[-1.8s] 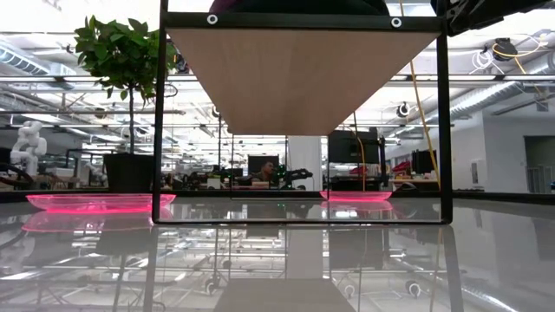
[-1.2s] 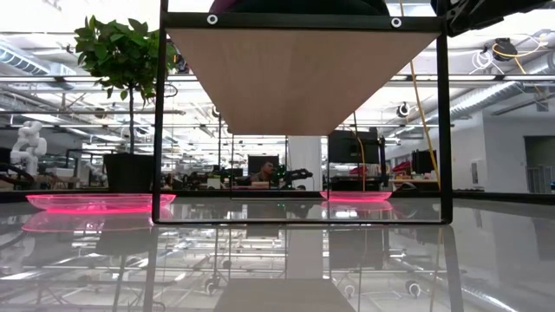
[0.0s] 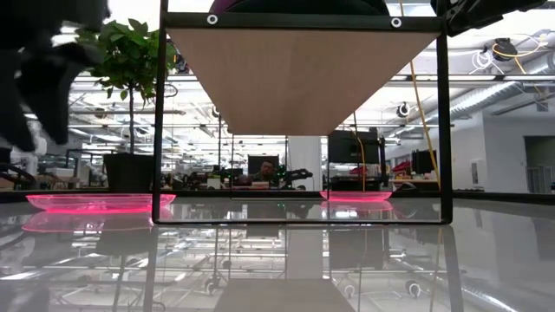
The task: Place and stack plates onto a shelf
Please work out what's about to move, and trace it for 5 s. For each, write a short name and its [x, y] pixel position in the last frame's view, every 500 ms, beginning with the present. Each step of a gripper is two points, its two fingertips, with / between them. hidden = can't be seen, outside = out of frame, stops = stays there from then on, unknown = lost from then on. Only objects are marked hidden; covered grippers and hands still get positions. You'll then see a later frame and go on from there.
translucent pink plate: [101, 203] [101, 203] [101, 203] [103, 203] [105, 203] [106, 202] [104, 195] [101, 173] [121, 113] [160, 76] [198, 60]
robot's left gripper: [63, 140]/[30, 147] [51, 184]/[17, 198] [47, 202]/[19, 216] [52, 202]/[39, 210] [54, 201]/[41, 209] [56, 209]/[44, 217] [50, 213]/[48, 215] [47, 181]/[46, 181] [72, 102]/[71, 103] [123, 67]/[122, 67] [162, 50]/[162, 50]

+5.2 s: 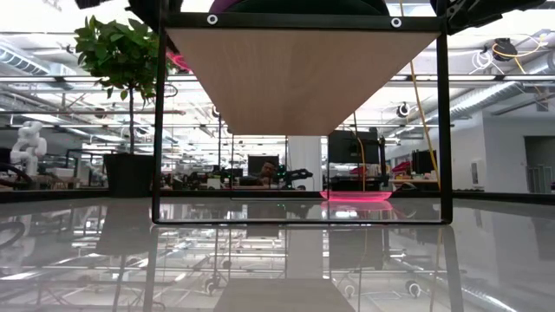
robot's left gripper: [178, 52]/[177, 52] [219, 69]/[219, 69] [238, 78]/[237, 78] [248, 83]/[244, 85] [252, 79]/[245, 83] [239, 68]/[235, 70] outside outside outside outside outside
robot's right gripper: [462, 21]/[445, 30] [459, 23]/[442, 30] [445, 29]/[431, 34] [445, 28]/[431, 33] [445, 28]/[431, 33] [460, 13]/[446, 24] outside outside outside outside outside

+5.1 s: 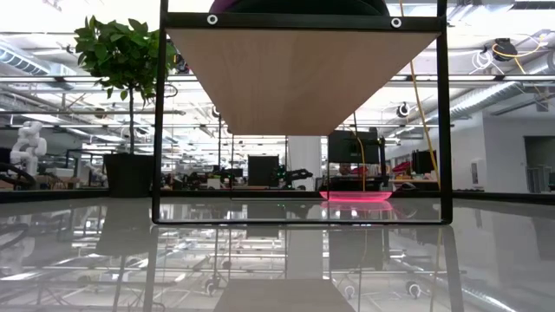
pale green plate: hidden [552, 185] [545, 182] [526, 177] [523, 192] [517, 197] [509, 139] [502, 76] [498, 40] hidden hidden

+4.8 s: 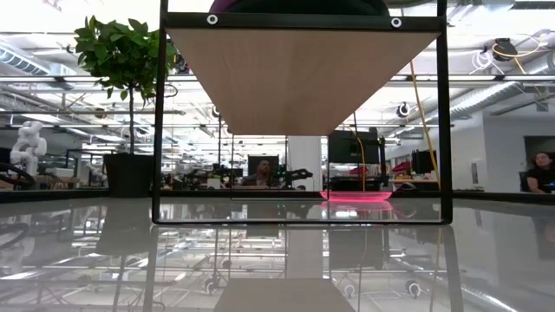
robot's left gripper: outside outside outside outside outside outside outside outside outside outside [188, 41]/[185, 44]
robot's right gripper: outside outside outside outside [359, 12]/[358, 12] [364, 32]/[362, 32] [374, 8]/[350, 5] outside [400, 39]/[389, 39] [382, 128]/[380, 121] [381, 156]/[380, 149]

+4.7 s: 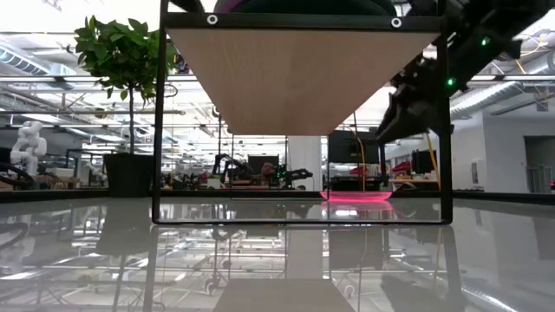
translucent pink plate: [356, 196] [356, 196] [356, 196] [356, 196] [356, 196] [356, 196] [358, 193] [363, 187] [361, 151] [359, 114] [357, 78]
robot's left gripper: [201, 11]/[198, 12] [186, 46]/[184, 47] [181, 59]/[179, 58] [179, 60]/[178, 56] [179, 60]/[178, 56] [179, 60]/[178, 56] [179, 60]/[178, 56] [179, 60]/[178, 56] [179, 60]/[178, 56] [186, 55]/[186, 51] [190, 54]/[190, 51]
robot's right gripper: [378, 142]/[375, 135] [381, 165]/[379, 159] [380, 189]/[377, 182] [382, 198]/[380, 191] [381, 201]/[379, 194] [378, 200]/[375, 194] [380, 201]/[379, 200] [374, 191]/[374, 191] [371, 149]/[371, 149] [372, 121]/[372, 121] [359, 82]/[359, 82]

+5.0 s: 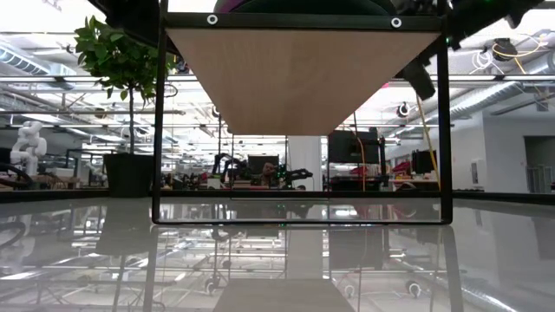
robot's left gripper: [190, 54]/[190, 51] [209, 39]/[208, 39] [235, 8]/[235, 15] [243, 24]/[241, 34] [244, 53]/[240, 63] [243, 59]/[241, 64] [244, 59]/[243, 61] [244, 60]/[243, 61] [244, 60]/[243, 61] [247, 59]/[246, 60] [248, 62]/[248, 64]
robot's right gripper: [359, 82]/[359, 82] [348, 60]/[348, 60] [331, 40]/[331, 40] [310, 51]/[310, 51] [299, 65]/[299, 65] [299, 65]/[299, 65] [297, 63]/[296, 63] [296, 58]/[290, 56] [289, 29]/[282, 33] outside outside/[352, 8]

